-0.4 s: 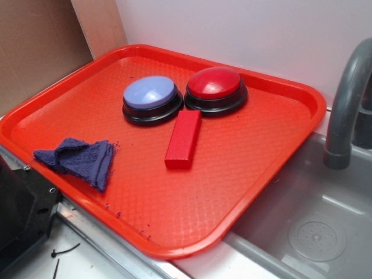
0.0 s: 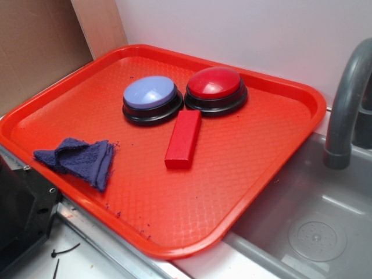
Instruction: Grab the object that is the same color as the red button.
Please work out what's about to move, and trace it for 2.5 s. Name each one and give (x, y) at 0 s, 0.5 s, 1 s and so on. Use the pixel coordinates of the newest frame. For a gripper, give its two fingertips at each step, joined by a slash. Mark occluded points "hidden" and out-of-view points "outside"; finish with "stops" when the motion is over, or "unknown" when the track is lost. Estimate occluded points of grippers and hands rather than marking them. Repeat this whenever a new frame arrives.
robot's right gripper: outside (19, 18)/(69, 12) (79, 74)/(133, 56) (140, 131)/(189, 117) (164, 152)/(210, 143) (174, 143)/(206, 136)

